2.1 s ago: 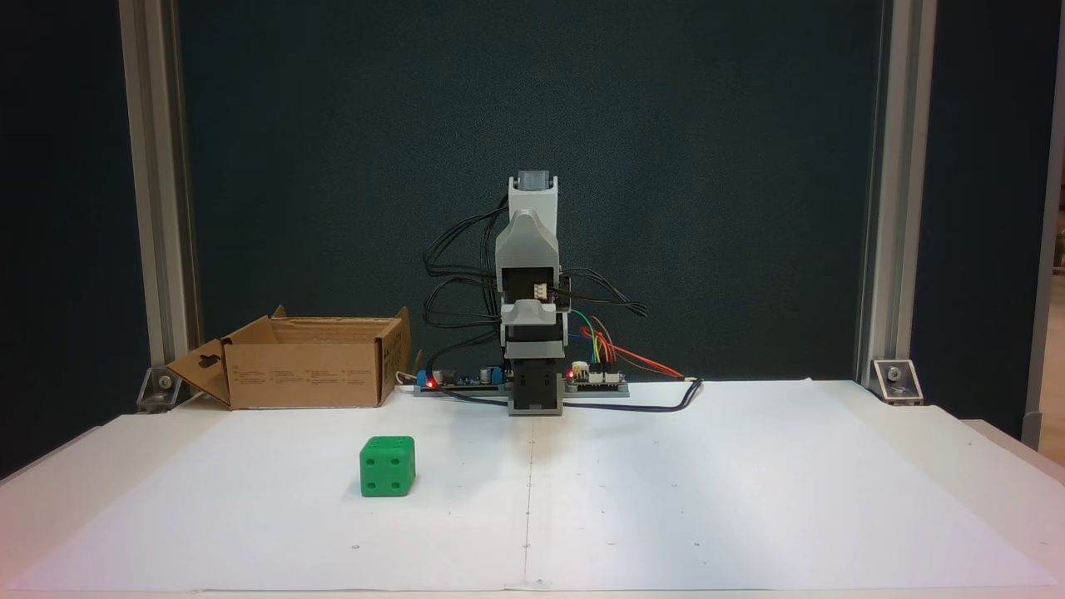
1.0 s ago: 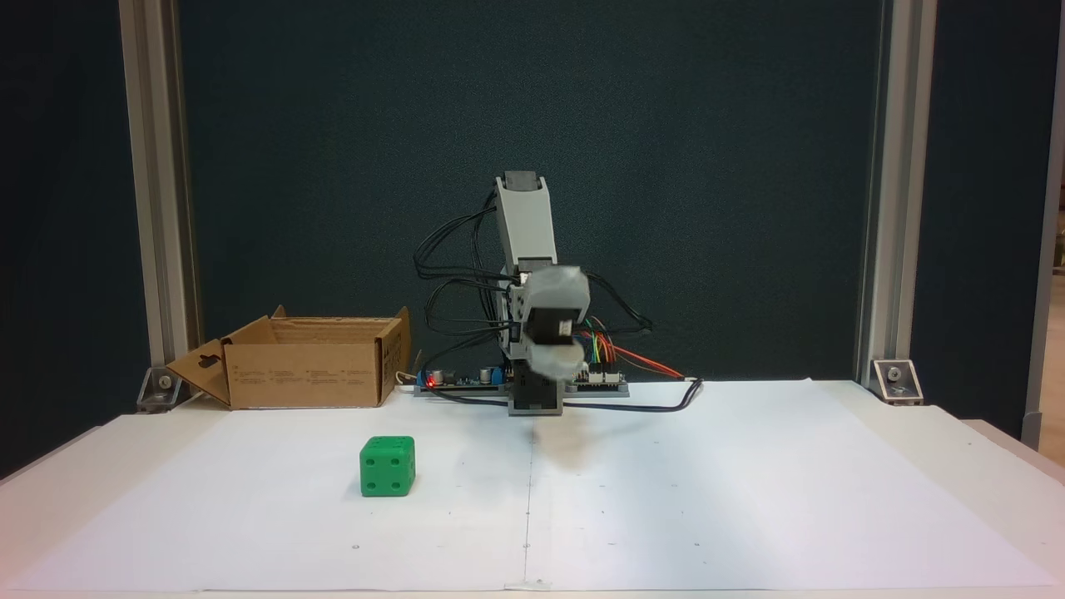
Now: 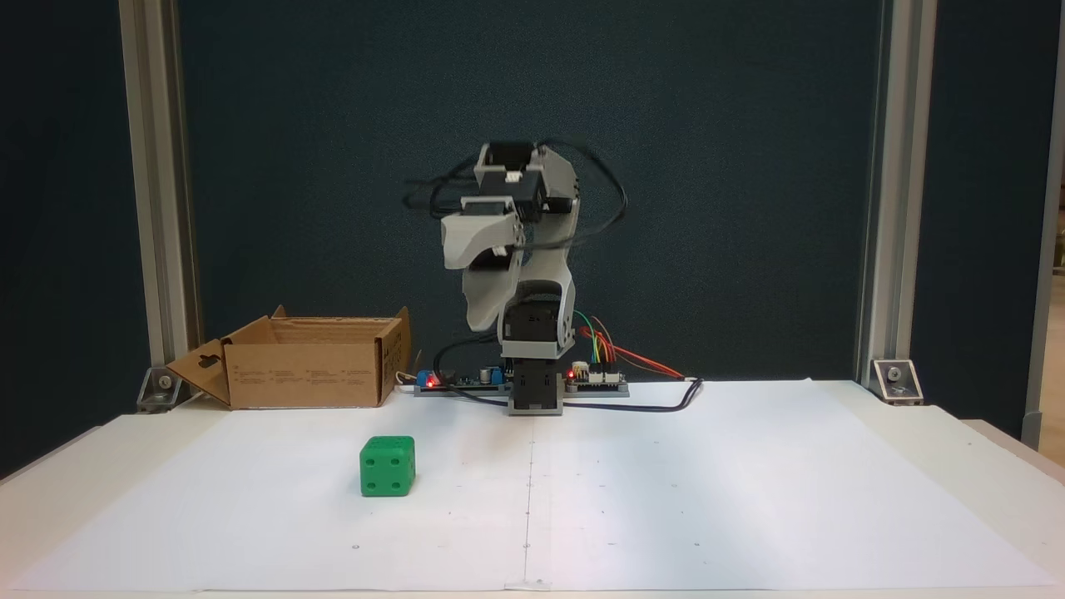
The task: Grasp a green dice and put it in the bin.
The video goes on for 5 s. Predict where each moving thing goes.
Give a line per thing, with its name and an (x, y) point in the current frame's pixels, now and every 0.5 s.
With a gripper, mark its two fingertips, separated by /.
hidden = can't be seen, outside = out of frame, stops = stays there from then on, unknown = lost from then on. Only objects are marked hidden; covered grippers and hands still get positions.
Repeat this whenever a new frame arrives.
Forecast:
gripper: (454, 252)/(475, 303) (447, 303)/(473, 306) (409, 317)/(434, 314) (396, 319)/(416, 322) (380, 342)/(400, 345) (385, 378)/(403, 372) (378, 397)/(398, 386) (367, 416)/(391, 400) (367, 429)/(390, 411) (382, 455)/(402, 432) (370, 476)/(391, 454)

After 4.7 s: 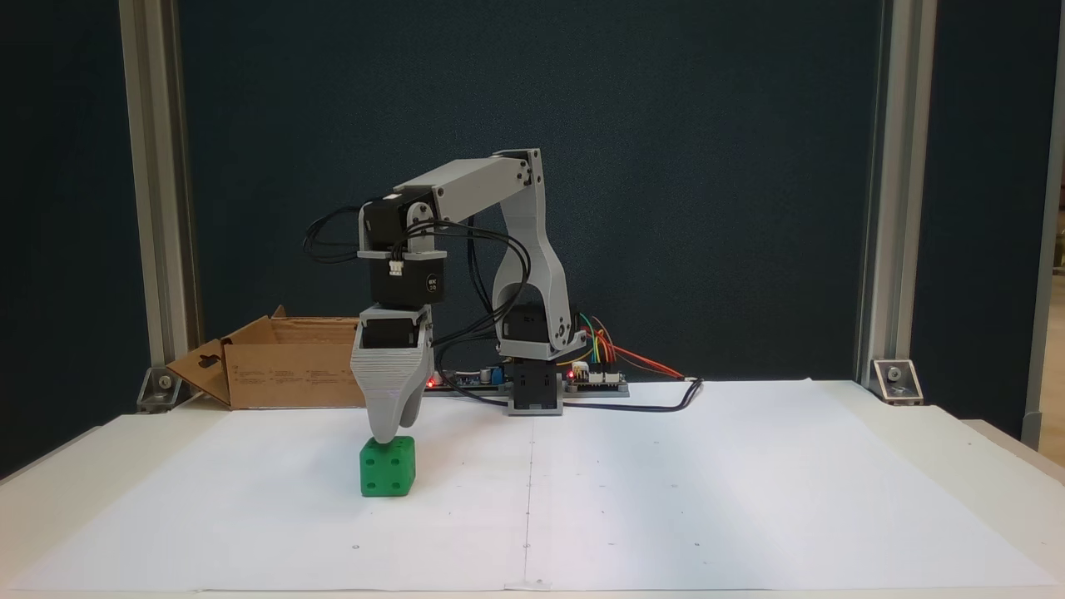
green dice: (388, 466) (388, 466) (388, 466) (388, 466) (388, 466) (386, 464) (401, 393) (384, 306) (359, 259) (324, 287) (288, 354)
gripper: (376, 456)/(397, 435) (366, 484)/(388, 461) (365, 514)/(389, 484) (361, 513)/(385, 484) (358, 516)/(381, 490) (359, 511)/(372, 499) (376, 437)/(387, 431) (395, 307)/(409, 310) (306, 262)/(335, 271) (276, 292)/(302, 302) (256, 315)/(302, 330)

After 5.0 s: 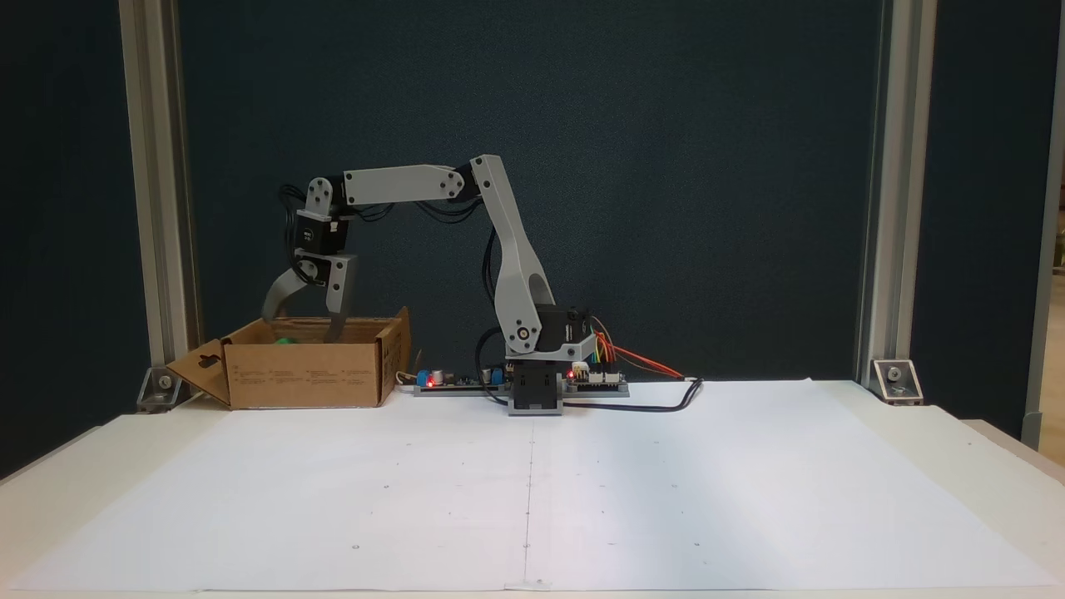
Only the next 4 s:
gripper: (256, 315)/(302, 330) (166, 161)/(219, 218) (457, 151)/(476, 226) (523, 205)/(530, 279) (516, 195)/(522, 275) (501, 182)/(502, 255) (493, 196)/(494, 266) (496, 208)/(496, 278) (497, 217)/(497, 286)

